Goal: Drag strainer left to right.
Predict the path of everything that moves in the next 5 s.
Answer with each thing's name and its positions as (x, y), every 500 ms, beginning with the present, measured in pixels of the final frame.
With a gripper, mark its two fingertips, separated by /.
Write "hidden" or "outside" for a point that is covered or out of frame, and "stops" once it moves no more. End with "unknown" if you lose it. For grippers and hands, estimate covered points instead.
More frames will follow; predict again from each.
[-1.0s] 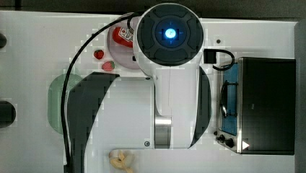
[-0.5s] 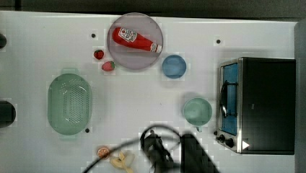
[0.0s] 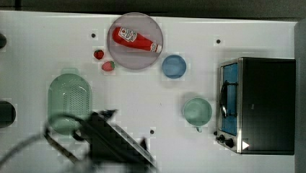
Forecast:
green oval strainer: (70, 104) (70, 104) (70, 104) (70, 104) (70, 104) (76, 104) (93, 104) (119, 101) (140, 103) (155, 105) (162, 105)
robot gripper: (108, 143)/(129, 165) (62, 112)/(78, 132) (71, 101)/(82, 123) (78, 95)/(84, 116) (87, 101)/(88, 108) (95, 103)/(95, 108) (112, 103)/(112, 108) (138, 101)/(138, 106) (159, 104)/(158, 109) (173, 105)/(173, 110) (180, 102)/(180, 109)

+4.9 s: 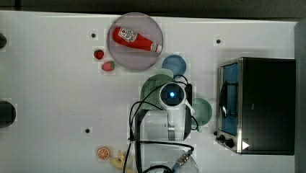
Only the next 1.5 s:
robot gripper: (180, 104)/(180, 108) (181, 98)/(182, 111) (181, 98)/(185, 116) (181, 98)/(187, 119)

